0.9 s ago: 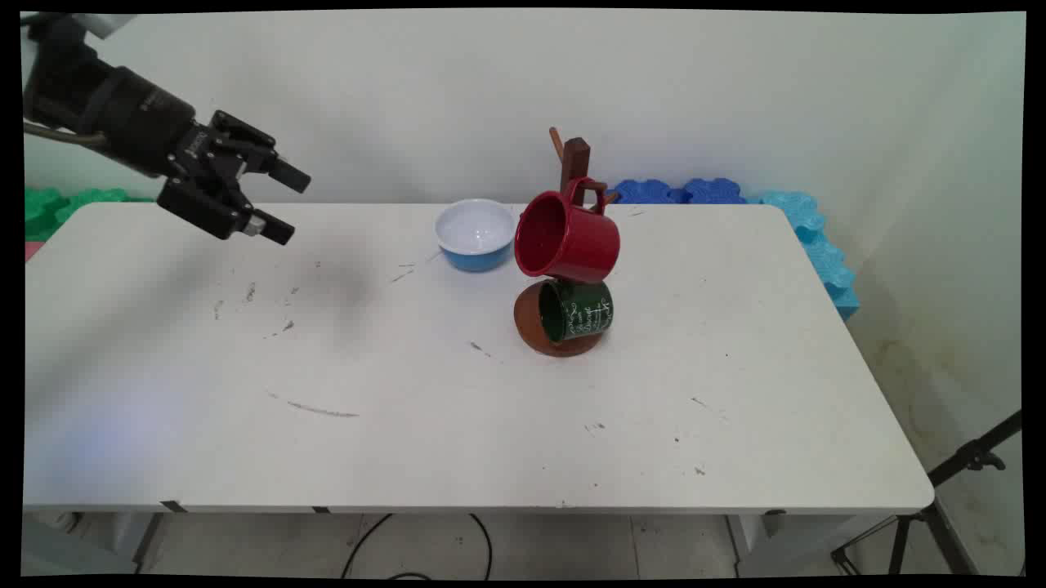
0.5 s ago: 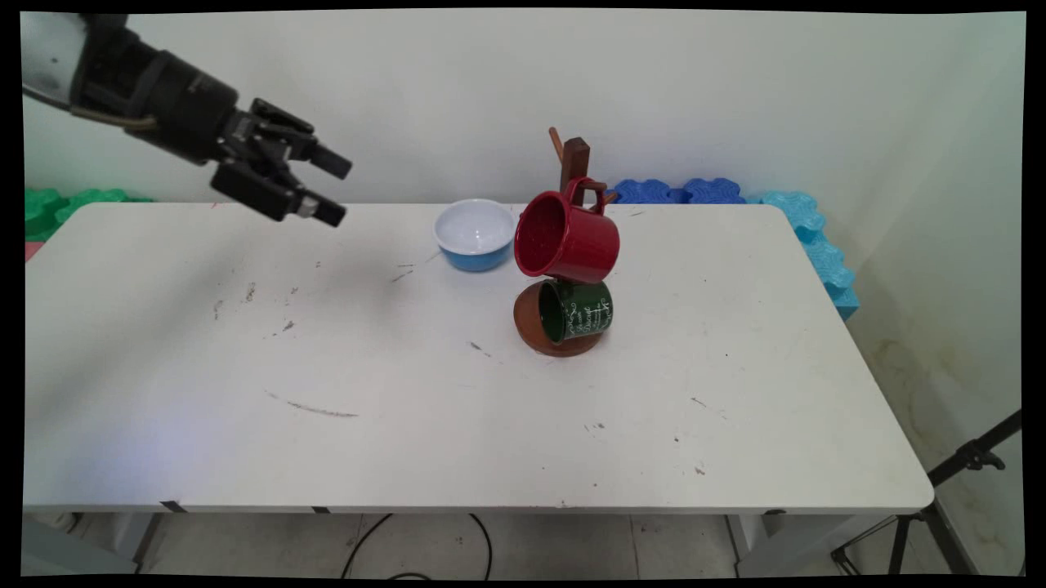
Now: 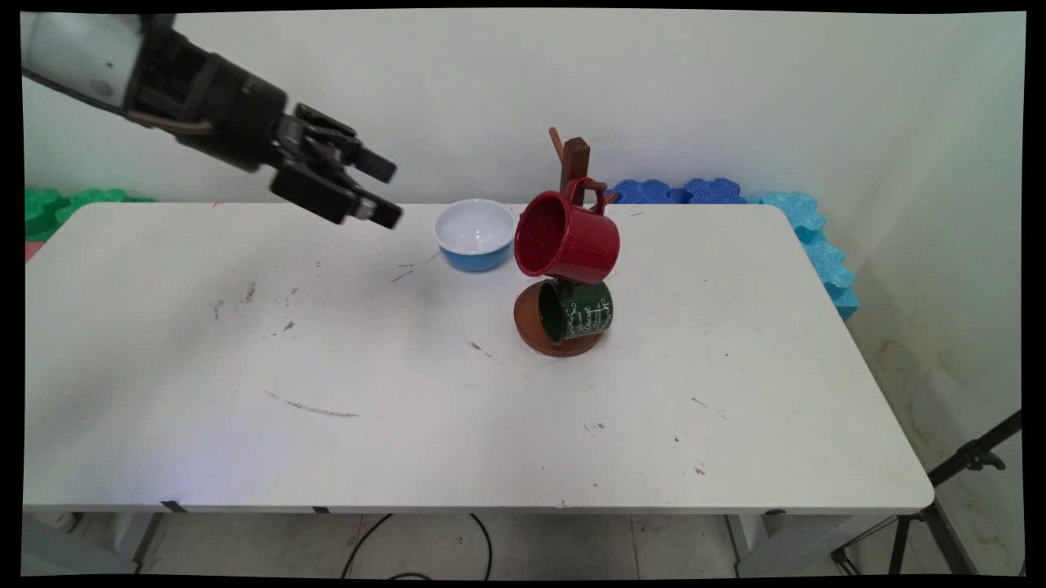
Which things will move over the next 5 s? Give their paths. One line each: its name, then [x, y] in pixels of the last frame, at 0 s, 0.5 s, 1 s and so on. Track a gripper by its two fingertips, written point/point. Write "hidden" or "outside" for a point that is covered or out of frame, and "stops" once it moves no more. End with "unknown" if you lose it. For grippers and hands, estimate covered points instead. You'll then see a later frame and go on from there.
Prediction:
red mug: [567, 234] [567, 234] [568, 233] [568, 232] [574, 231] [585, 229] [595, 227] [587, 220] [572, 211] [473, 202] [381, 212]
gripper: [397, 217]/[392, 173] [487, 236]/[466, 190] [535, 256]/[509, 210] [579, 276]/[550, 229] [605, 281]/[578, 241] [614, 272]/[595, 245] [623, 264]/[612, 249] [613, 259]/[604, 246] [597, 256]/[587, 242] [489, 243]/[483, 229] [387, 255]/[389, 242]

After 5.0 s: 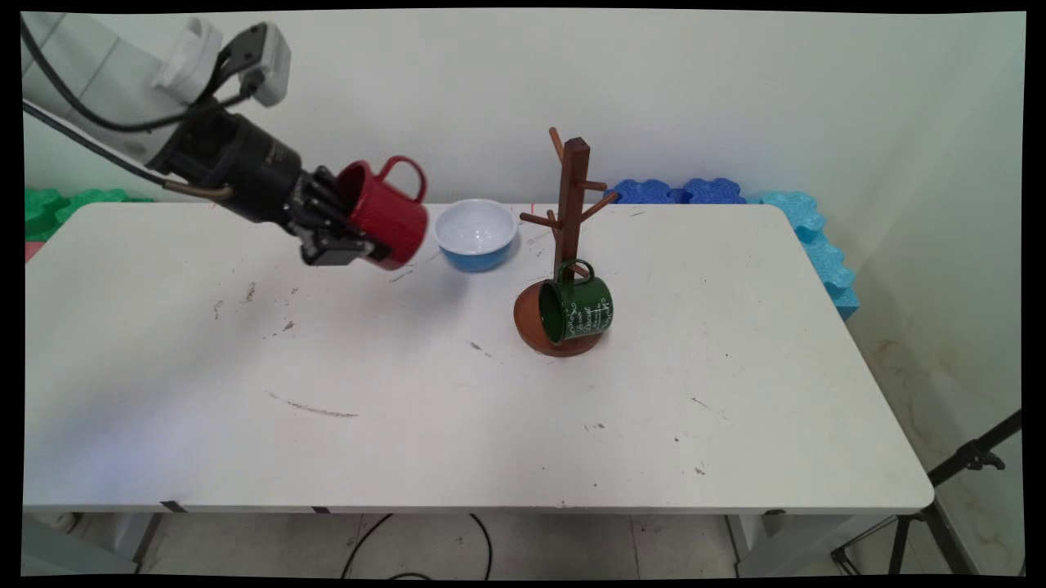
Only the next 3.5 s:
red mug: [381, 212] [344, 239] [361, 264] [393, 278] [418, 286] [432, 294] [438, 296] [436, 302]
gripper: [387, 255]/[389, 242] [346, 276]/[349, 264] [358, 298]/[360, 286] [387, 310]/[388, 298] [410, 317]/[412, 306] [423, 323]/[424, 313] [430, 325]/[431, 315] [436, 343]/[438, 309]

